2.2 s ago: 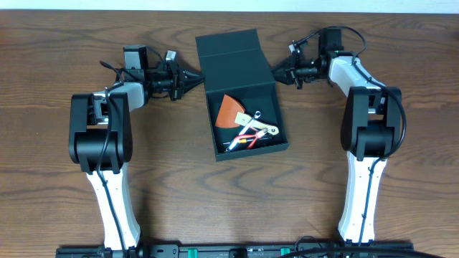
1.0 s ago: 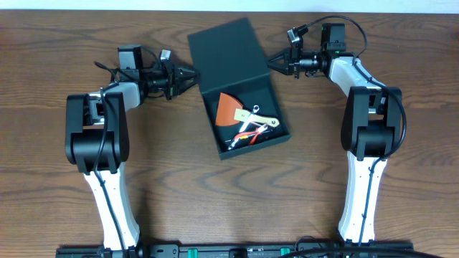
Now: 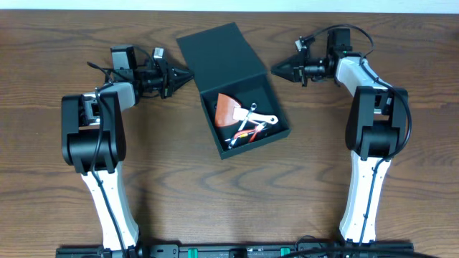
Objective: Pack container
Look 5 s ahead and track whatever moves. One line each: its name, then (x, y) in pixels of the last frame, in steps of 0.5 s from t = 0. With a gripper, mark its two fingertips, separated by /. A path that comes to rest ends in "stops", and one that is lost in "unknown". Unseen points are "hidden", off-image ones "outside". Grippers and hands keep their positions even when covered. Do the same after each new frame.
dark box with hinged lid: (234, 90) (241, 81) (247, 74) (250, 75) (252, 76) (255, 76) (258, 77) (260, 81) (273, 87) (273, 90) (273, 115)
orange scraper with wooden handle: (241, 113) (245, 114) (248, 116) (250, 118) (252, 119) (252, 120) (253, 120) (256, 123) (260, 123) (261, 123) hidden
silver wrench: (242, 125) (246, 127) (249, 129) (251, 131) (253, 133) (253, 133) (254, 134) (256, 136) (260, 135) (260, 135) hidden
red-handled pliers: (252, 132) (254, 135) (257, 137) (260, 140) (263, 143) (263, 144) (264, 144) (267, 146) (271, 147) (270, 146) hidden
left gripper: (194, 73)/(194, 76) (204, 65)/(204, 68) (212, 58)/(212, 62) (215, 59)/(213, 65) (217, 59)/(215, 68) (220, 59)/(218, 66) (223, 58)/(221, 65) (226, 57)/(222, 67) (237, 55)/(233, 64) (241, 56)/(236, 66) (242, 53)/(240, 60)

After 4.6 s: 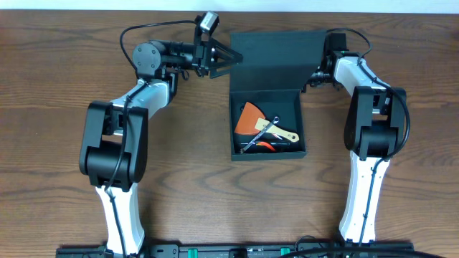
dark box with hinged lid: (273, 91) (273, 121) (269, 126) stops
left gripper: (242, 57)/(236, 67) (242, 52)/(241, 59) (236, 52)/(236, 56) (219, 42)/(220, 55) (217, 42)/(216, 51) (209, 91)/(188, 108) (205, 104)/(196, 124) (202, 112)/(201, 133) (202, 111)/(200, 133) (202, 111)/(200, 133) (198, 108)/(197, 129)
right gripper: (270, 75)/(270, 79) (269, 75)/(269, 79) (271, 76)/(271, 79) (291, 56)/(292, 60) (313, 46)/(314, 49) (319, 53)/(320, 57) (305, 77)/(307, 87) (289, 97)/(293, 110) (278, 109)/(282, 121) (278, 118)/(281, 131) (305, 102)/(305, 119)

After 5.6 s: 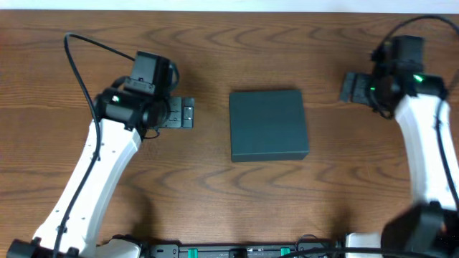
left gripper: (194, 102)/(193, 123) (175, 137)/(177, 163) (166, 143)/(171, 172) (165, 143)/(170, 173) (165, 143)/(170, 173) (165, 143)/(170, 173) (165, 143)/(170, 173) (165, 143)/(170, 173) (165, 145)/(169, 175) (137, 142)/(160, 159) (101, 136)/(149, 133)
right gripper: (346, 75)/(341, 99) (340, 124)/(336, 150) (337, 143)/(334, 169) (336, 144)/(350, 161) (336, 142)/(371, 148) (333, 141)/(383, 138) (319, 144)/(366, 140) stops

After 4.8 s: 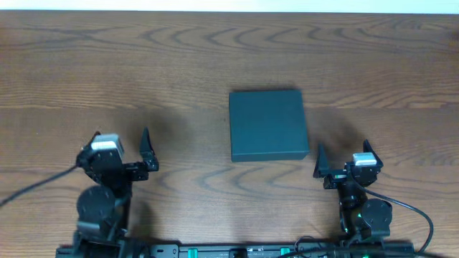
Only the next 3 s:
left gripper: (97, 133)/(146, 128) (107, 140)/(152, 139) (130, 141)/(172, 149) (136, 140)/(176, 150) stops

